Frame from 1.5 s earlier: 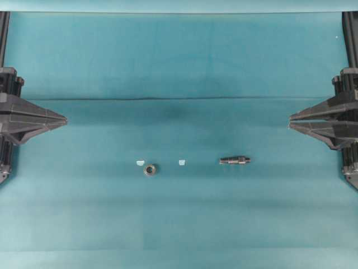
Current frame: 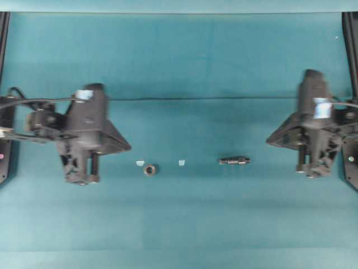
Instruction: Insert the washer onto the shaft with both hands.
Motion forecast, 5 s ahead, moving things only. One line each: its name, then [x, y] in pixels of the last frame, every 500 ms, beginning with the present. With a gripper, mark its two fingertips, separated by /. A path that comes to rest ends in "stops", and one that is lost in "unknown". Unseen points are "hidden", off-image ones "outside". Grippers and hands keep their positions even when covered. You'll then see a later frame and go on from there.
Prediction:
robot's left gripper: [133, 147]/[133, 148] [148, 163]/[148, 164] [153, 165]/[153, 166] [153, 146]/[152, 181] [152, 150]/[151, 183] [155, 156]/[155, 187] [154, 157]/[154, 187] [156, 158]/[156, 187] [155, 157]/[156, 187] [155, 158]/[156, 186] [155, 166]/[155, 178]
robot's right gripper: [270, 141]/[270, 141] [254, 144]/[254, 144] [250, 147]/[250, 147] [245, 164]/[244, 135] [243, 170]/[241, 133] [241, 173]/[240, 137] [244, 177]/[242, 142] [245, 178]/[243, 143] [245, 178]/[243, 143] [245, 177]/[243, 145] [244, 166]/[243, 155]

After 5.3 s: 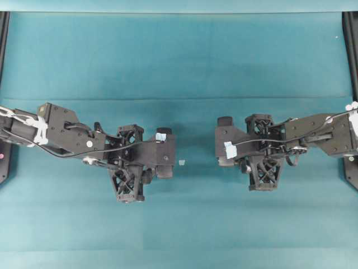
metal ring washer: [149, 170] [149, 170] [149, 169] [150, 169] [155, 167] [159, 164] [163, 160] [169, 164] [173, 169] [179, 173] [187, 174]
dark metal shaft: [235, 161] [235, 161] [235, 161] [234, 161] [232, 161] [229, 160] [225, 168] [217, 179] [212, 179] [209, 179] [208, 179]
robot's left gripper: [154, 166]/[154, 179] [154, 166]/[154, 179] [154, 166]/[154, 179] [154, 165]/[154, 177] [153, 160]/[154, 173] [161, 157]/[162, 171] [164, 152]/[164, 166] [168, 156]/[168, 170] [173, 163]/[172, 177] [180, 165]/[181, 178] [187, 166]/[187, 179]
robot's right gripper: [244, 162]/[244, 158] [245, 162]/[245, 159] [244, 162]/[244, 159] [244, 162]/[243, 159] [246, 160]/[246, 157] [239, 160]/[239, 157] [233, 170]/[233, 167] [226, 183]/[225, 180] [218, 184]/[217, 180] stops

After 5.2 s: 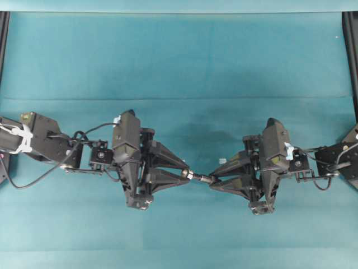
metal ring washer: [188, 174] [191, 175] [195, 176] [198, 176] [201, 176] stops
robot's left gripper: [188, 166]/[188, 179] [191, 167]/[192, 180] [194, 167]/[194, 181] [199, 172]/[199, 185] [202, 172]/[202, 185] [202, 172]/[203, 185] [204, 173]/[205, 187] [206, 165]/[208, 196] [203, 167]/[205, 196] [178, 155]/[179, 185] [154, 149]/[153, 180]
robot's right gripper: [215, 183]/[215, 180] [214, 183]/[214, 180] [212, 183]/[212, 180] [212, 185]/[212, 181] [209, 182]/[209, 179] stops

